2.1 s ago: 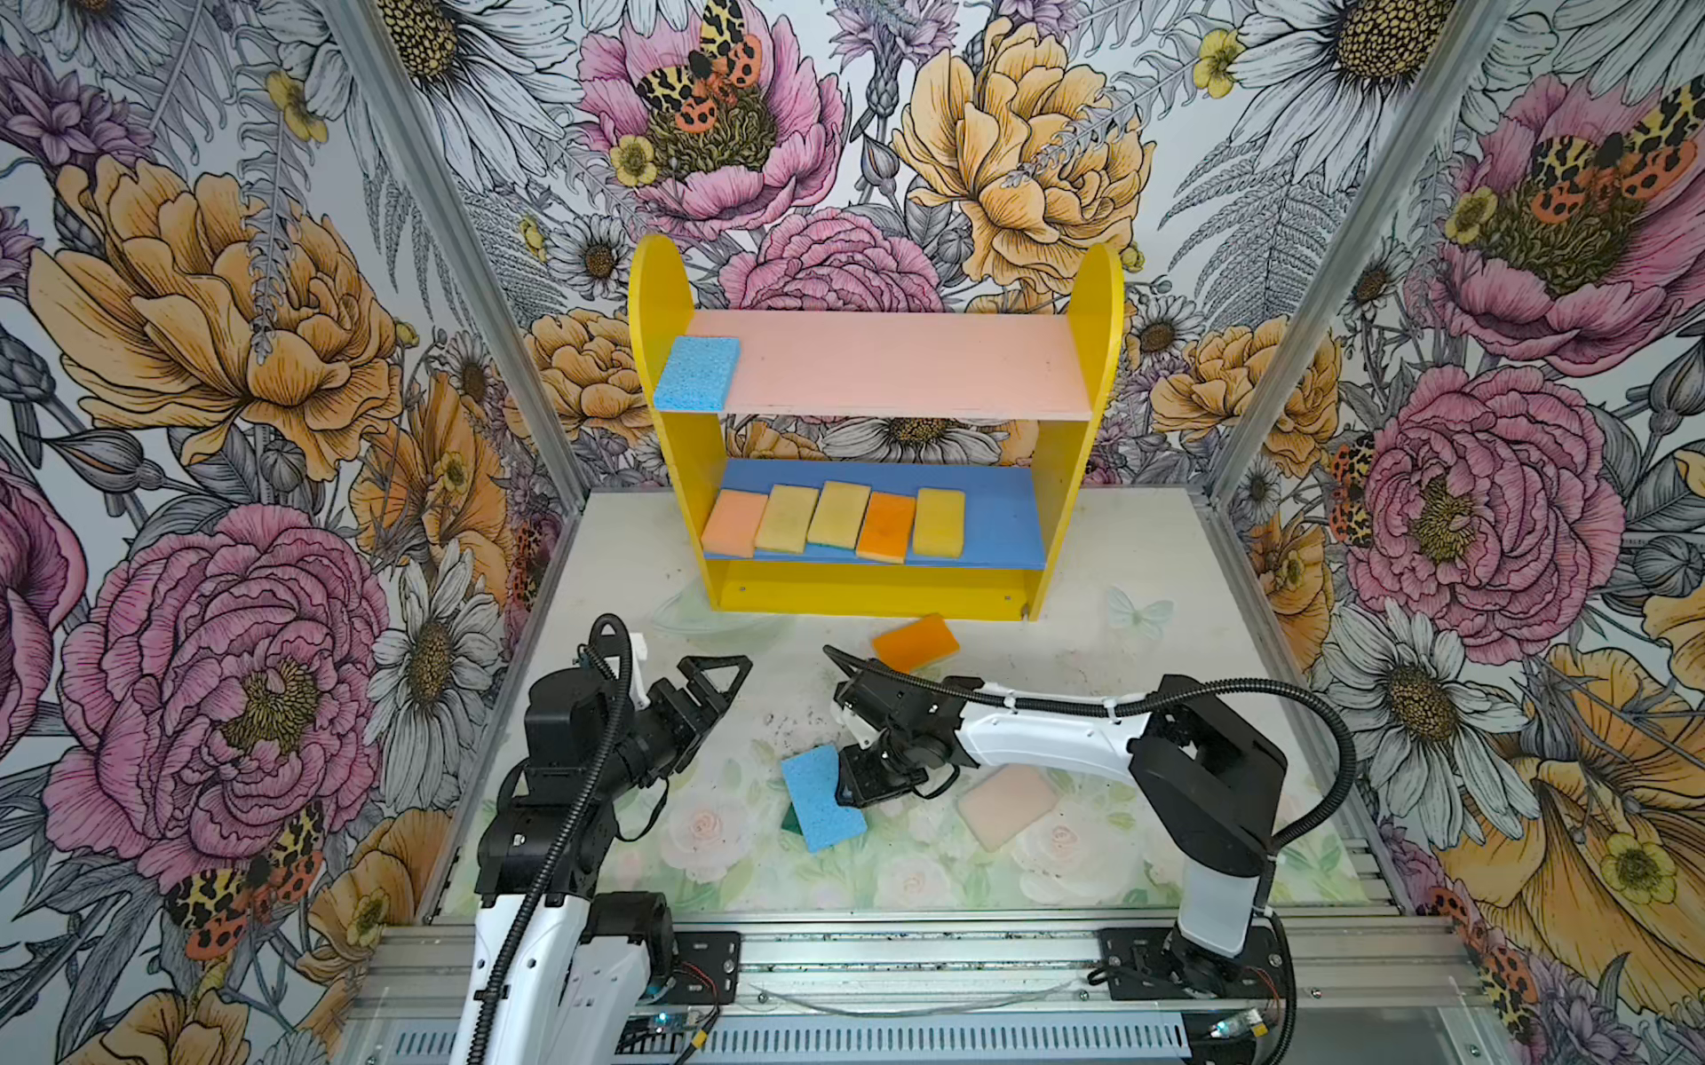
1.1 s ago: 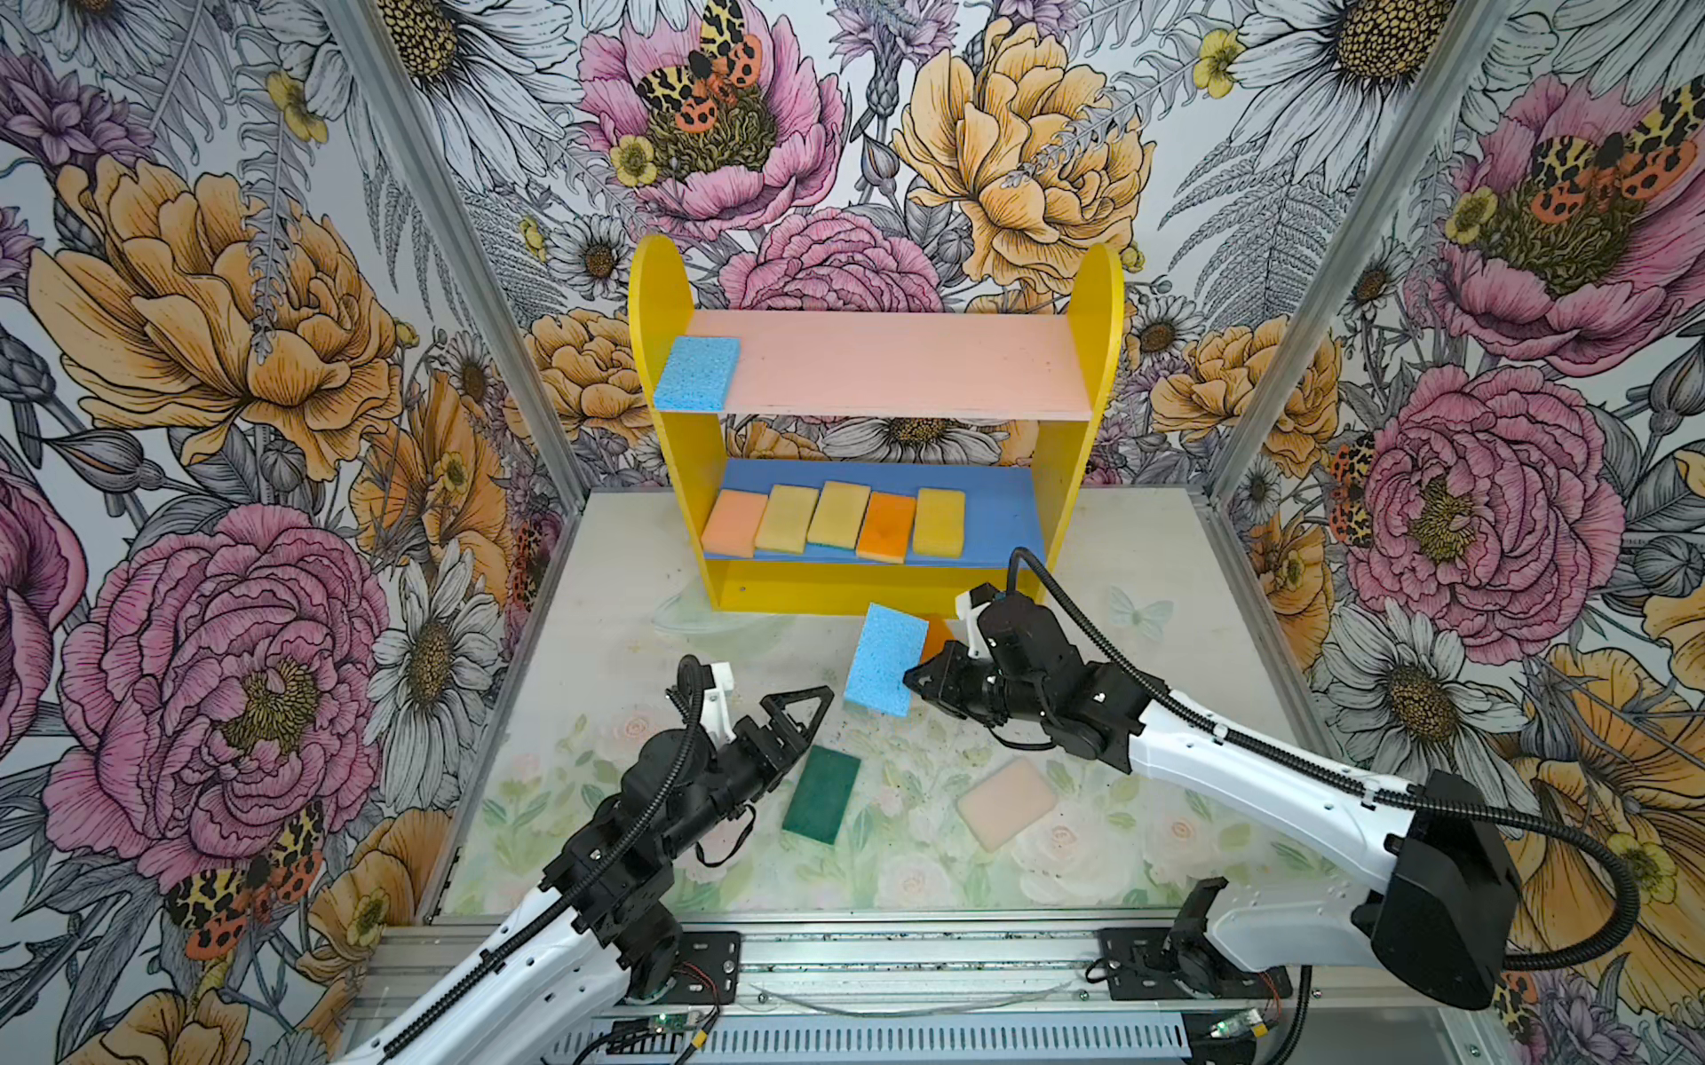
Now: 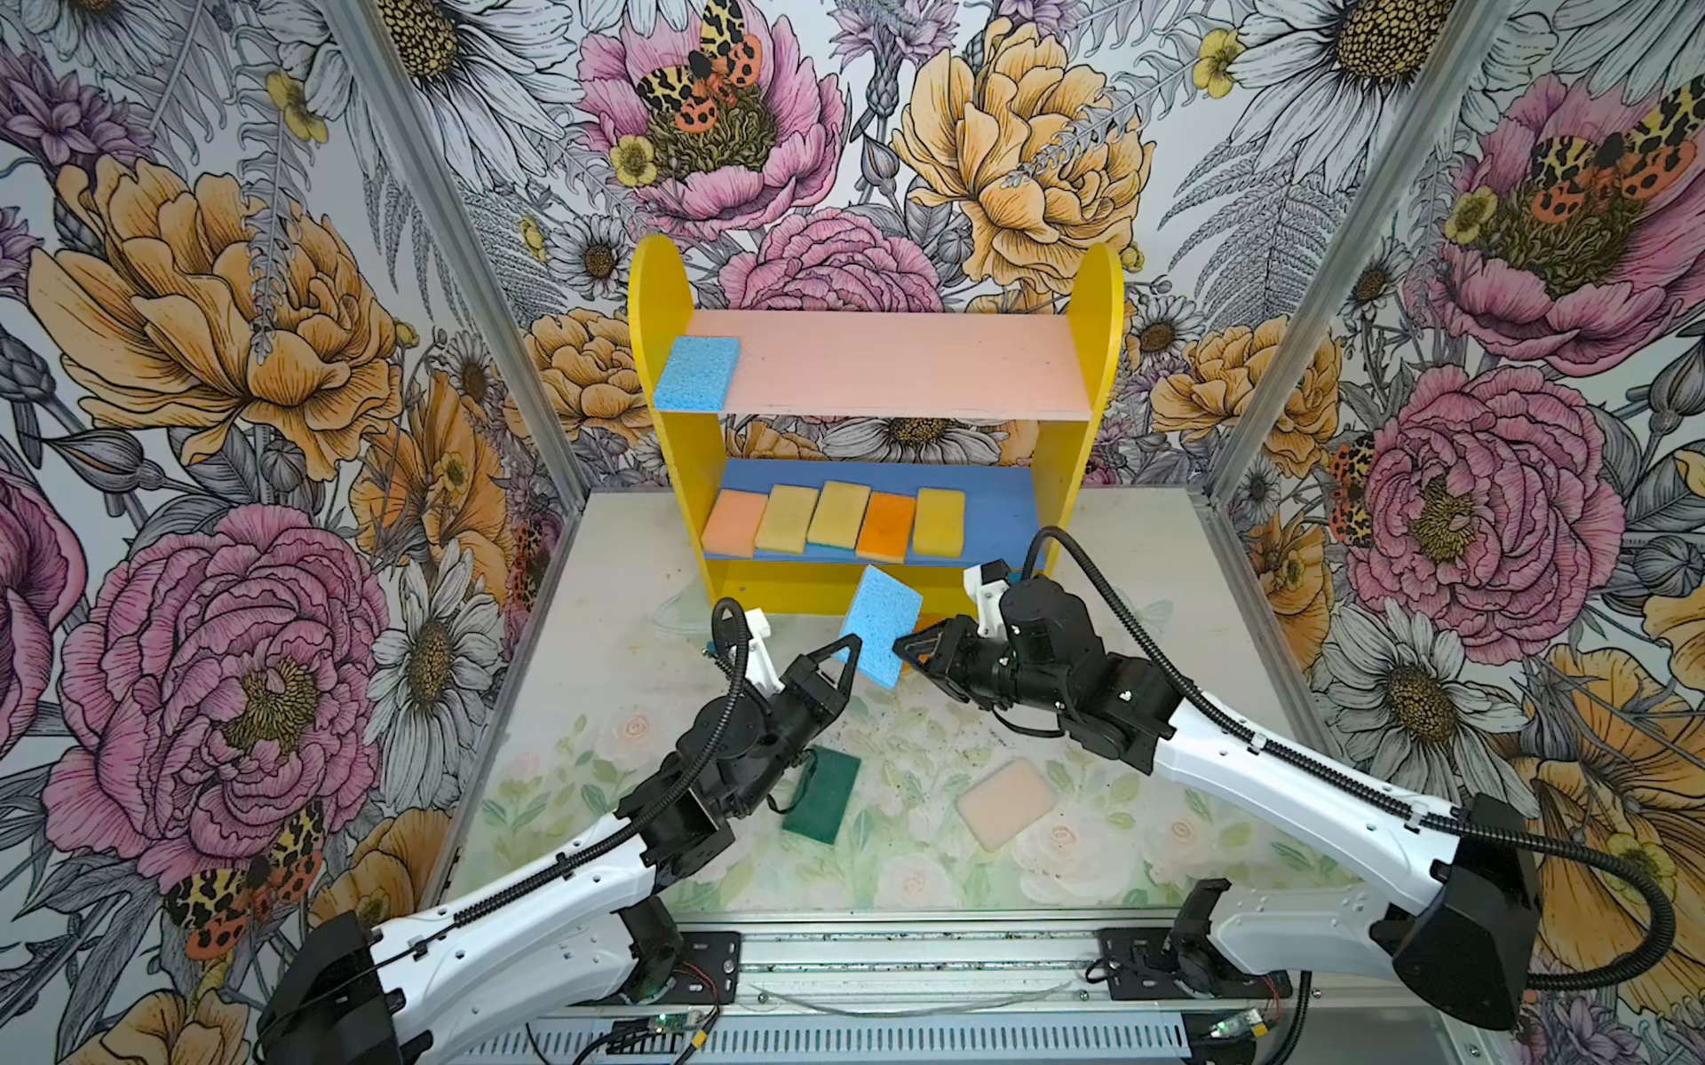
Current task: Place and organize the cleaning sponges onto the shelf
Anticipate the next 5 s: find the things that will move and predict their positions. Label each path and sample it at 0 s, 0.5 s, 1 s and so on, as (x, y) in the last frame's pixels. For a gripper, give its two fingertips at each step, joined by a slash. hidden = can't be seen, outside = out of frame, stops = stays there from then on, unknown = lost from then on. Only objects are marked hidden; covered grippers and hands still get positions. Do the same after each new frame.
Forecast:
blue sponge: (882, 626) (752, 450) (793, 375) (790, 356) (776, 356) (770, 357) (767, 357) (773, 357) (770, 359) (770, 359) hidden
robot's left gripper: (856, 639)/(856, 639) (716, 450)/(716, 450) (778, 364)/(778, 364) (771, 357)/(771, 357) (753, 359)/(753, 359) (747, 364)/(753, 342) (727, 356)/(759, 298) (721, 354)/(783, 312) (715, 333)/(790, 304) (743, 349)/(816, 323) (775, 363)/(846, 338)
robot's right gripper: (896, 644)/(906, 653) (918, 659)/(941, 673) (927, 659)/(950, 671) (933, 669)/(956, 681) stops

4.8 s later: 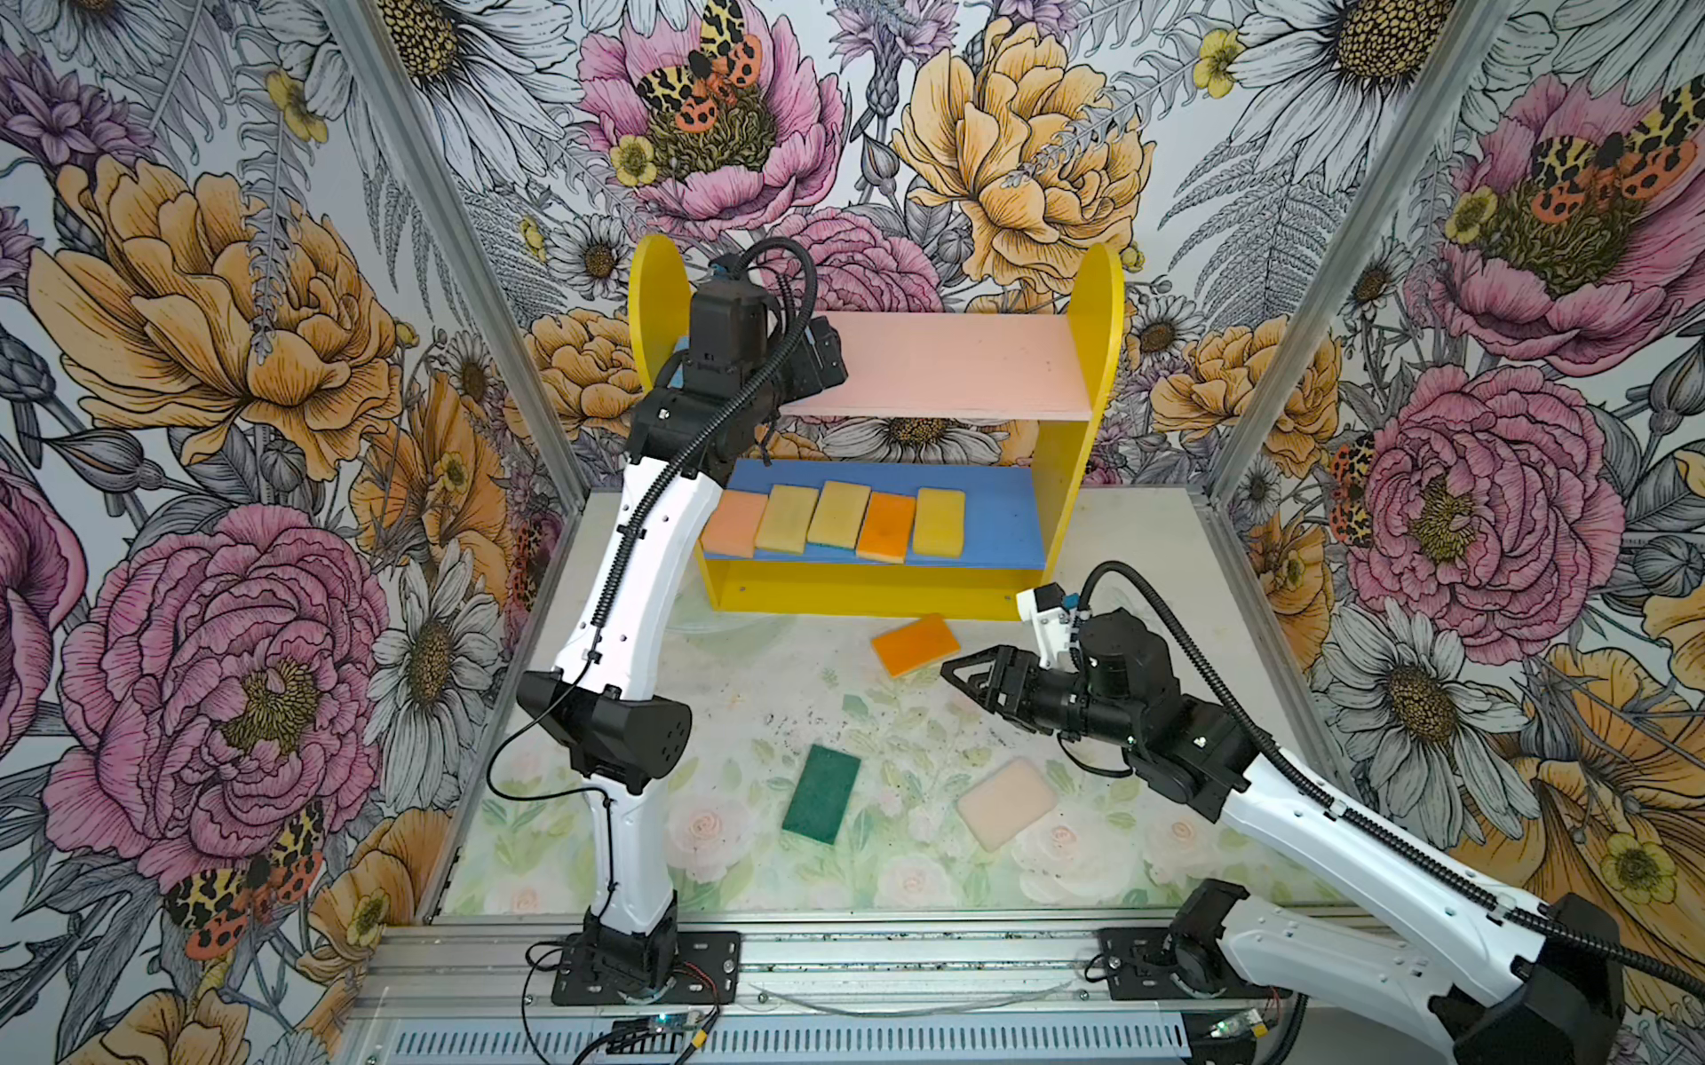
green sponge: (821, 793) (821, 793) (821, 793) (821, 793) (812, 793) (868, 677) (890, 609) (895, 599) (875, 573) (850, 540) (846, 370)
robot's left gripper: (765, 361)/(836, 336) (776, 352)/(848, 326) (713, 509)/(787, 489) (701, 701)/(755, 668) (693, 712)/(745, 677) (747, 708)/(794, 678) (834, 675)/(868, 651) (869, 655)/(893, 634) (881, 635)/(888, 628) (841, 575)/(842, 574) (823, 360)/(823, 359)
robot's right gripper: (944, 668)/(967, 682) (944, 669)/(967, 682) (885, 722)/(916, 731) (851, 788)/(885, 795) (836, 786)/(837, 786) (894, 680)/(895, 680) (923, 597)/(924, 598) (931, 597)/(932, 598) (931, 598)/(932, 598) (964, 594)/(982, 609) (972, 643)/(991, 658)

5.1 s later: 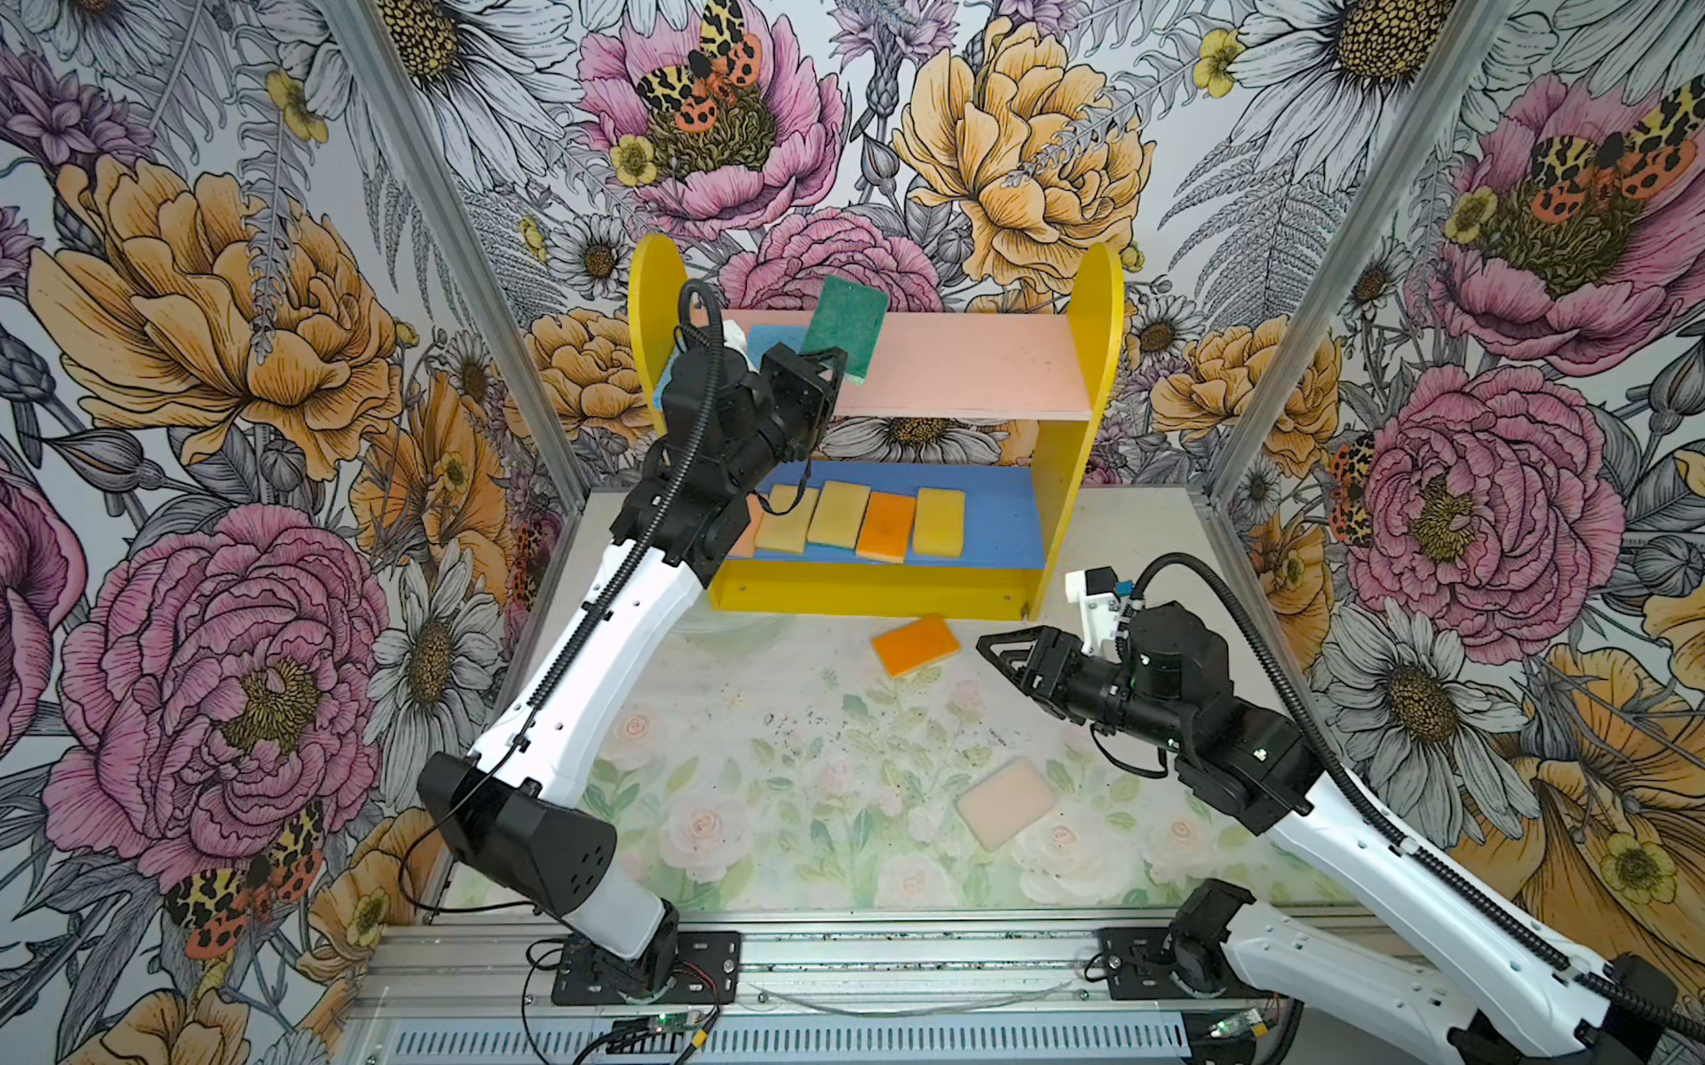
green sponge: (844, 325) (854, 334) (844, 352) (840, 359) (839, 364) stops
robot's left gripper: (842, 355)/(842, 354) (852, 355)/(853, 355) (842, 371)/(843, 368) (833, 380)/(845, 319) (837, 380)/(855, 302) (842, 404)/(863, 328) (842, 444)/(866, 371) (810, 431)/(844, 363) (721, 624)/(769, 586) (734, 694)/(785, 662) (733, 697)/(782, 664)
robot's right gripper: (978, 644)/(997, 659) (985, 654)/(1004, 669) (991, 650)/(1010, 666) (993, 648)/(1012, 664) (992, 651)/(1012, 667) (998, 652)/(1017, 668) (998, 652)/(1017, 668) (990, 665)/(1011, 680) (950, 701)/(980, 715) (926, 673)/(952, 691) (913, 662)/(931, 682)

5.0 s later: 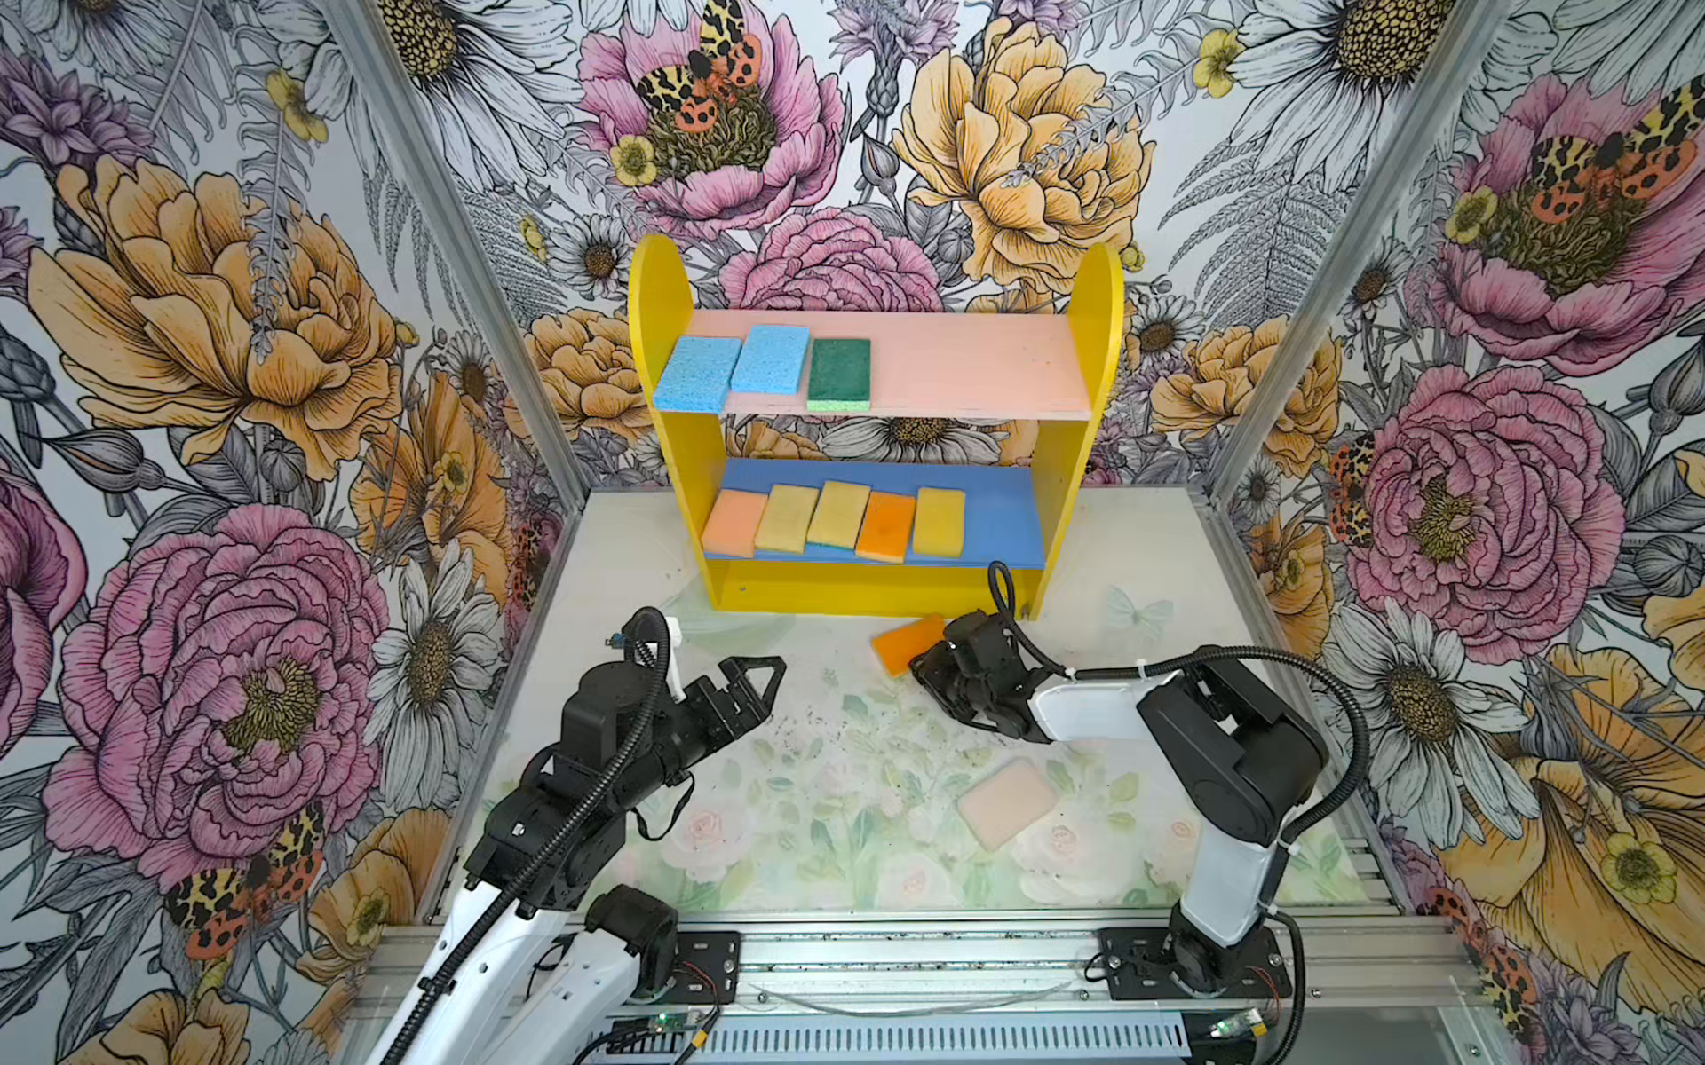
orange sponge: (914, 644) (911, 648) (899, 661) (875, 668) (867, 648) (868, 614) (869, 600) (888, 561) (907, 423) (913, 357) (916, 353)
robot's left gripper: (733, 697)/(782, 664) (735, 698)/(783, 663) (771, 704)/(821, 679) (835, 681)/(874, 663) (862, 638)/(864, 637) (852, 589)/(852, 588) (855, 587)/(856, 586) (833, 579)/(838, 562) (740, 586)/(760, 569) (731, 610)/(754, 588) (727, 616)/(749, 592)
robot's right gripper: (913, 662)/(931, 682) (917, 663)/(919, 665) (916, 676)/(916, 677) (899, 684)/(900, 684) (900, 681)/(918, 681) (891, 674)/(911, 673) (884, 650)/(898, 650) (897, 626)/(898, 626) (924, 463)/(925, 463) (919, 401)/(920, 402) (918, 401)/(919, 402)

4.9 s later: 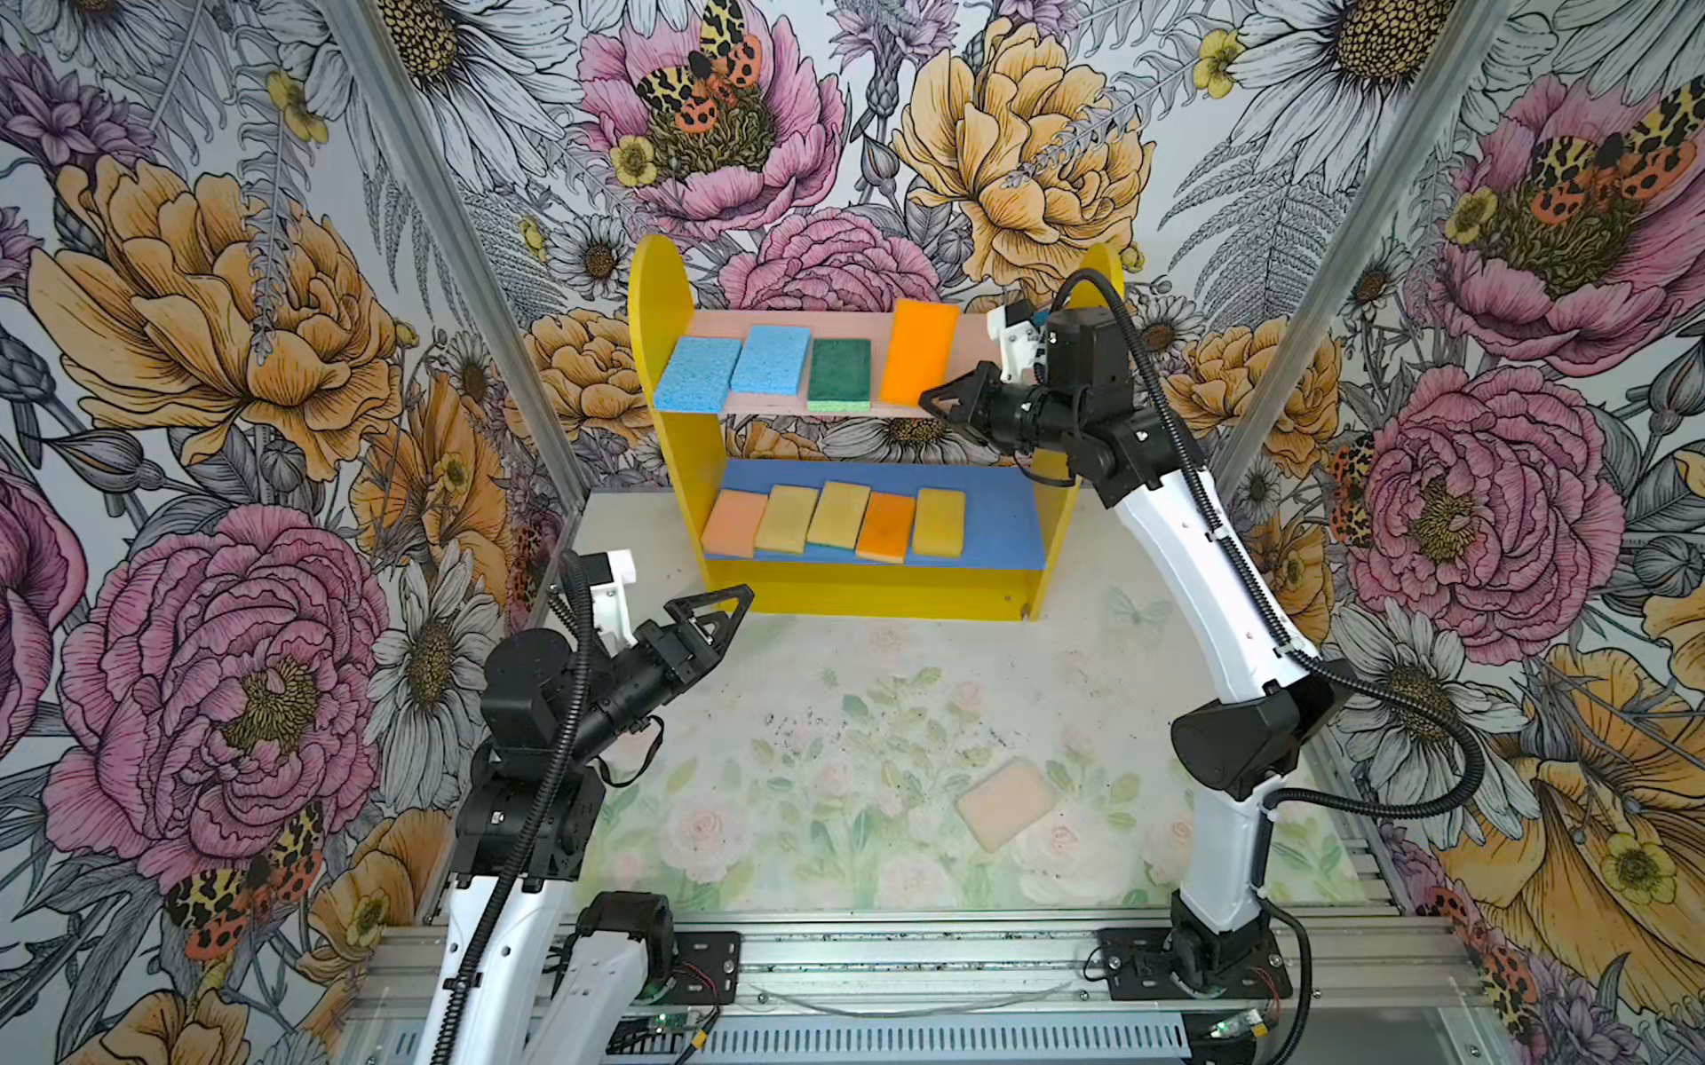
robot's right gripper: (922, 399)/(923, 400) (913, 399)/(920, 405) (911, 388)/(934, 406) (936, 404)/(965, 421) (940, 415)/(956, 423) (934, 396)/(946, 403) (912, 393)/(923, 399) (880, 415)/(894, 422) (843, 411)/(852, 414) (829, 416)/(834, 419) (800, 427)/(808, 432)

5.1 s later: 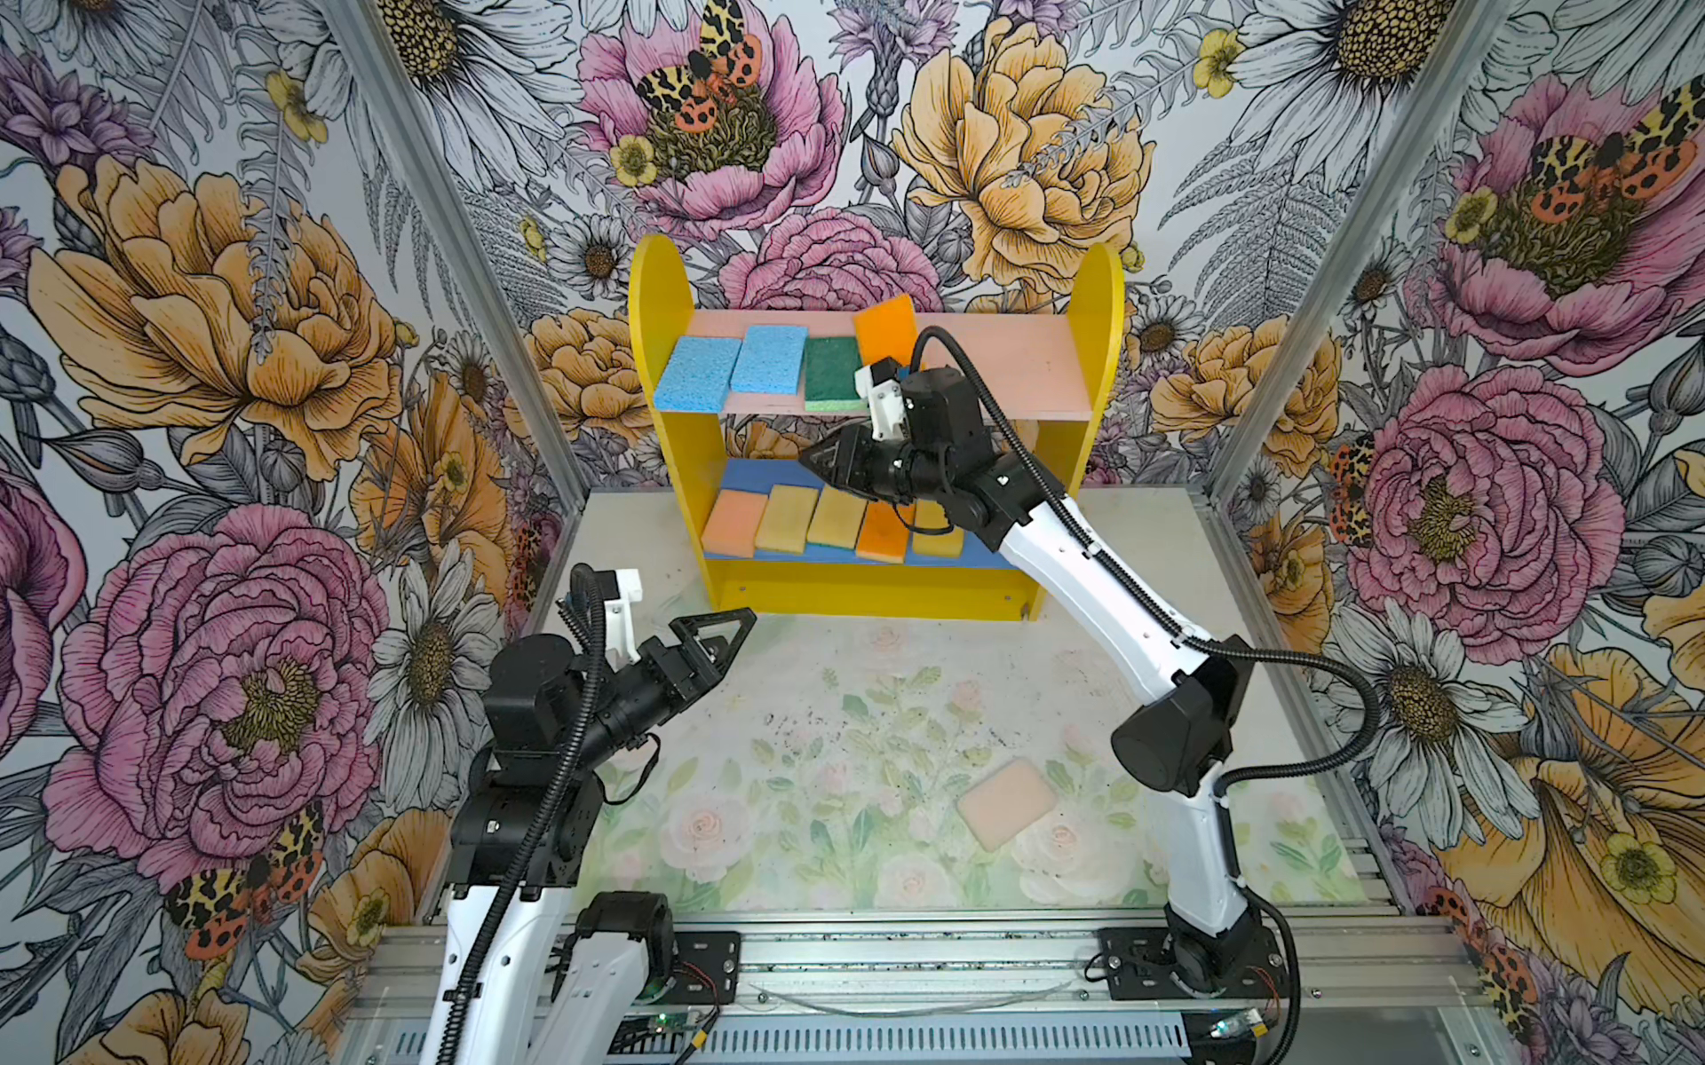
robot's left gripper: (726, 640)/(752, 615) (801, 686)/(842, 668) (784, 498)/(823, 473) (862, 380)/(899, 343) (879, 397)/(916, 358) (894, 392)/(923, 360) (914, 383)/(917, 380) (887, 379)/(907, 359) (810, 329)/(833, 296) (831, 340)/(856, 308) (751, 327)/(785, 294)
robot's right gripper: (799, 455)/(814, 460) (932, 676)/(973, 680) (940, 533)/(979, 542) (945, 460)/(985, 469) (966, 413)/(1005, 424) (979, 423)/(1018, 434) (991, 432)/(1029, 443) (988, 428)/(1024, 440) (980, 448)/(1015, 460) (975, 442)/(1010, 453) (922, 338)/(956, 356)

